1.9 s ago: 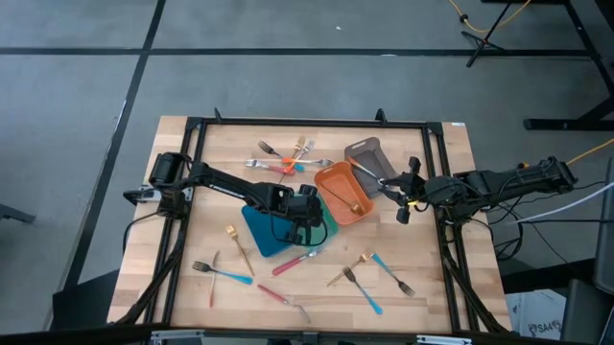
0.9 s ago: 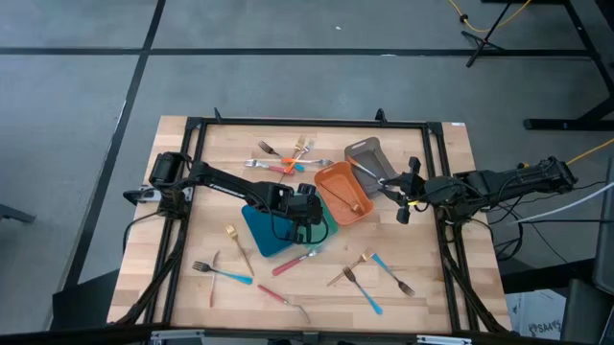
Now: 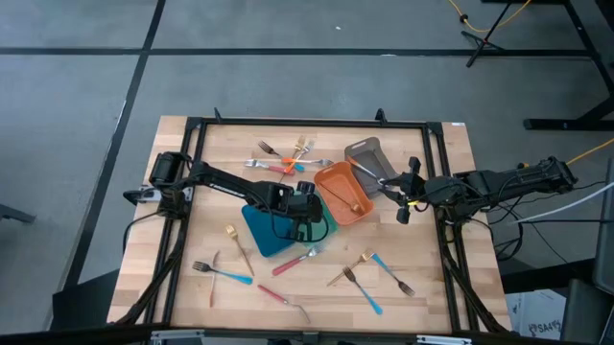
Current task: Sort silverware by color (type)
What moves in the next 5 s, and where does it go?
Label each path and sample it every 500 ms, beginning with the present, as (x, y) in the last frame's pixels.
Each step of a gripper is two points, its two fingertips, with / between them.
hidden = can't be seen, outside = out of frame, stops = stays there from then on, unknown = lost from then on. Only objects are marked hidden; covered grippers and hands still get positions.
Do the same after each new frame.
robot's left gripper: (315, 214)/(314, 215) (315, 214)/(314, 215) (315, 212)/(314, 217) (318, 207)/(317, 212) (309, 171)/(310, 177) (293, 150)/(295, 154) (308, 141)/(309, 145) (310, 154)/(312, 158) (309, 159)/(310, 163) (308, 163)/(309, 167) (307, 164)/(308, 167)

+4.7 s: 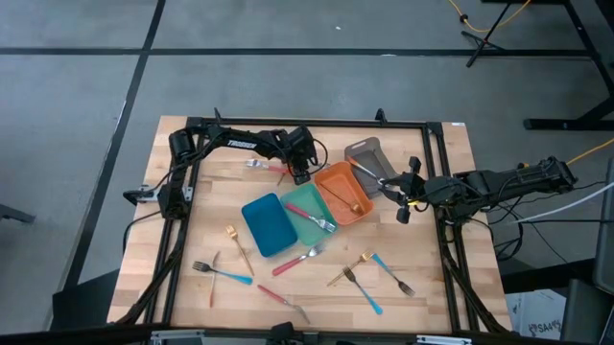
orange-handled fork: (307, 161) (307, 161) (308, 163) (313, 155) (325, 156) (336, 179) (346, 200) (349, 207) (349, 201) (351, 195) (352, 194)
robot's left gripper: (308, 164)/(309, 168) (307, 165)/(308, 167) (307, 165)/(307, 166) (311, 157)/(312, 158) (327, 145)/(327, 145) (341, 173)/(341, 173) (344, 196)/(344, 197) (344, 198)/(344, 199) (347, 194)/(346, 194) (350, 189)/(350, 190) (351, 189)/(350, 190)
robot's right gripper: (379, 189)/(381, 183) (379, 189)/(381, 183) (379, 189)/(381, 183) (379, 189)/(380, 183) (379, 175)/(381, 169) (382, 159)/(383, 153) (364, 186)/(364, 182) (355, 199)/(355, 196) stops

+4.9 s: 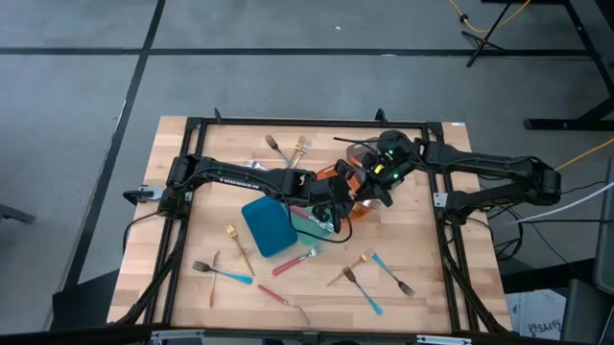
orange-handled fork: (352, 195) (351, 190) (351, 184) (356, 170) (363, 163) (370, 162) (370, 164) (370, 168) stops
robot's left gripper: (351, 189)/(350, 190) (351, 189)/(350, 191) (349, 183)/(349, 185) (349, 185)/(349, 187) (341, 194)/(340, 196) (341, 196)/(340, 199) (341, 196)/(340, 199) (341, 196)/(340, 199) (341, 196)/(340, 199) (343, 194)/(342, 200) (342, 186)/(341, 194)
robot's right gripper: (355, 200)/(354, 197) (354, 197)/(354, 197) (353, 191)/(353, 191) (361, 178)/(361, 178) (379, 163)/(379, 163) (377, 167)/(377, 167) (377, 170)/(377, 170) stops

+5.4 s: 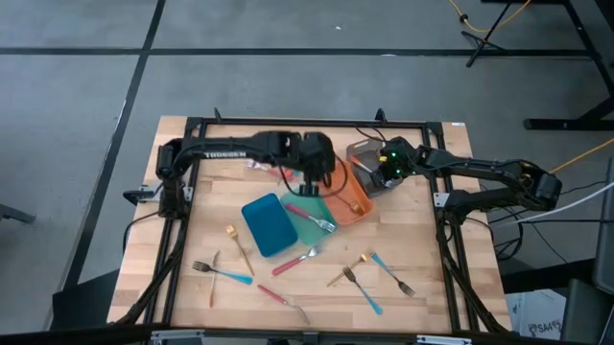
orange-handled fork: (298, 158) (298, 158) (298, 158) (298, 158) (298, 158) (298, 158) (298, 158) (299, 159) (303, 154) (314, 153) (327, 172)
robot's left gripper: (325, 165)/(324, 173) (308, 135)/(311, 141) (296, 146)/(300, 150) (298, 156)/(302, 160) (297, 157)/(301, 161) (297, 159)/(301, 163) (297, 160)/(301, 164) (298, 160)/(300, 162) (303, 156)/(303, 157) (317, 149)/(318, 150) (335, 167)/(335, 168)
robot's right gripper: (376, 172)/(379, 170) (376, 172)/(379, 171) (376, 172)/(379, 171) (376, 172)/(379, 170) (376, 172)/(379, 170) (376, 172)/(379, 170) (376, 172)/(379, 170) (376, 172)/(379, 170) (375, 171)/(378, 169) (377, 163)/(380, 161) (380, 149)/(382, 147)

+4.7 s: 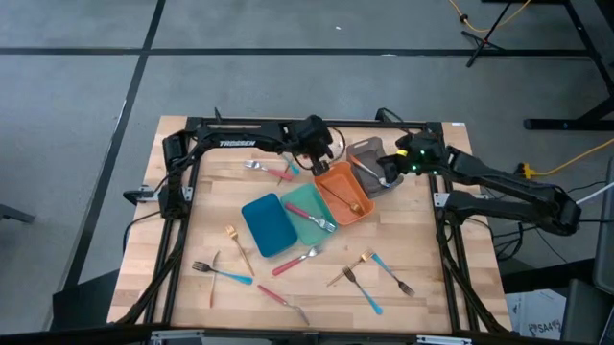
orange-handled fork: (320, 154) (331, 183) (338, 202) (340, 204) (341, 206) (342, 207) (342, 207) (343, 207) (346, 204) (347, 199) (350, 192)
robot's left gripper: (327, 151)/(327, 151) (339, 182)/(339, 183) (341, 201)/(340, 202) (341, 205)/(340, 206) (341, 204)/(340, 204) (342, 204)/(341, 205) (342, 204)/(342, 205) (343, 203)/(342, 204) (344, 200)/(342, 205) stops
robot's right gripper: (378, 161)/(380, 159) (377, 143)/(379, 141) (360, 173)/(360, 172) (346, 199)/(346, 197) (345, 211)/(345, 208) (345, 214)/(345, 211) (345, 213)/(345, 212) (345, 211)/(345, 211) (344, 209)/(344, 209) (344, 205)/(344, 205) (349, 190)/(349, 190)

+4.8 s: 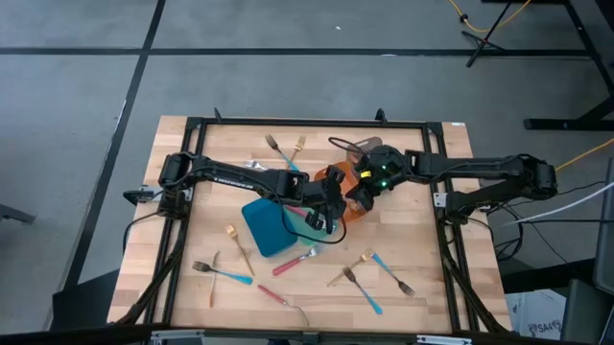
orange-handled fork: (347, 196) (355, 187) (363, 179) (371, 171) (372, 171) (372, 171) (372, 172) (372, 172) (372, 172) (372, 172) hidden
robot's left gripper: (343, 196)/(341, 201) (343, 196)/(341, 201) (343, 196)/(341, 201) (343, 196)/(341, 201) (343, 196)/(341, 201) (343, 196)/(341, 201) (343, 196)/(341, 201) (343, 196)/(341, 201) (343, 196)/(341, 201) (332, 190)/(330, 195) (297, 180)/(296, 186)
robot's right gripper: (346, 196)/(346, 196) (358, 179)/(358, 179) (376, 168)/(376, 168) (377, 173)/(377, 173) (376, 174)/(376, 174) (376, 174)/(376, 174) (376, 175)/(376, 175) (374, 176)/(378, 173) (370, 173)/(374, 170) (369, 164)/(372, 160) (364, 157)/(367, 153)

